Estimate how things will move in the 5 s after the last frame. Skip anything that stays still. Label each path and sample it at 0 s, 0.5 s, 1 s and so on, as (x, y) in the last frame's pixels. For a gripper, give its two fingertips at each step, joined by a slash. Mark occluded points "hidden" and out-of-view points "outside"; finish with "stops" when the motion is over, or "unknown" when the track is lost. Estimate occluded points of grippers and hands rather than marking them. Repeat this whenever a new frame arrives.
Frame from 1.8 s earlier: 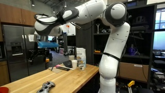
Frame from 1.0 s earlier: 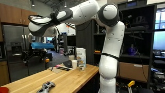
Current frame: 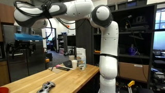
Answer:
gripper: (30, 57)/(14, 59) (30, 57)/(14, 59) (30, 57)/(14, 59) (28, 63)/(11, 66) (30, 71)/(11, 75) (35, 79)/(17, 83) (42, 83)/(27, 86) (47, 83)/(32, 86) (48, 83)/(35, 86) (49, 85)/(35, 88) (48, 87)/(36, 89)

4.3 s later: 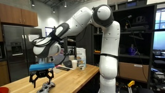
gripper: (49, 84)/(36, 87) (48, 86)/(35, 89) (48, 87)/(36, 89) (48, 89)/(36, 91) (48, 89)/(35, 91) (50, 89)/(38, 91) (53, 86)/(42, 88) (52, 87)/(41, 88) (50, 89)/(39, 90) stops

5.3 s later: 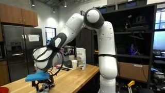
silver game controller: (46, 88) (46, 88) (44, 89) (42, 88) (42, 88) (42, 87) (40, 87) (39, 87) stops
gripper: (50, 89)/(38, 90) (50, 89)/(38, 90) (47, 91)/(38, 92) (45, 91)/(38, 90) (44, 91)/(39, 88) (42, 92)/(40, 87) (39, 92)/(41, 87) (37, 91)/(41, 86) (36, 91)/(41, 86) (37, 92)/(42, 87) (41, 92)/(44, 85)

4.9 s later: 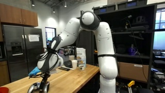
silver game controller: (39, 87) (39, 87) (39, 87) (39, 87) (39, 87) (39, 87) (39, 86) (39, 86) (39, 86) (41, 86) (44, 85)
gripper: (41, 92)/(44, 86) (41, 90)/(43, 84) (39, 89)/(41, 82) (39, 90)/(41, 83) (38, 91)/(40, 84) (37, 90)/(41, 86) (37, 88)/(43, 85) (36, 88)/(42, 86) (34, 89)/(41, 87) (37, 89)/(44, 86) (42, 87)/(48, 83)

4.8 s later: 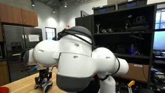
silver game controller: (44, 85) hidden hidden hidden hidden hidden (47, 83) stops
gripper: (41, 88)/(47, 84) (42, 86)/(48, 81) (44, 83)/(50, 80) (41, 86)/(50, 80) (43, 84)/(51, 78) (44, 79)/(51, 73) (48, 72)/(53, 66) (55, 66)/(56, 61) (53, 66)/(50, 62) (49, 73)/(43, 70) (49, 73)/(43, 70)

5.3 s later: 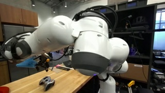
gripper: (47, 72)/(39, 71) (56, 67)/(47, 68) (58, 69)/(49, 69) (55, 72)/(46, 73) (53, 75)/(42, 78) (53, 74)/(44, 77) (51, 76)/(41, 79) (52, 79)/(42, 81) (52, 80)/(42, 83) (53, 82)/(44, 85) (52, 82)/(45, 84)

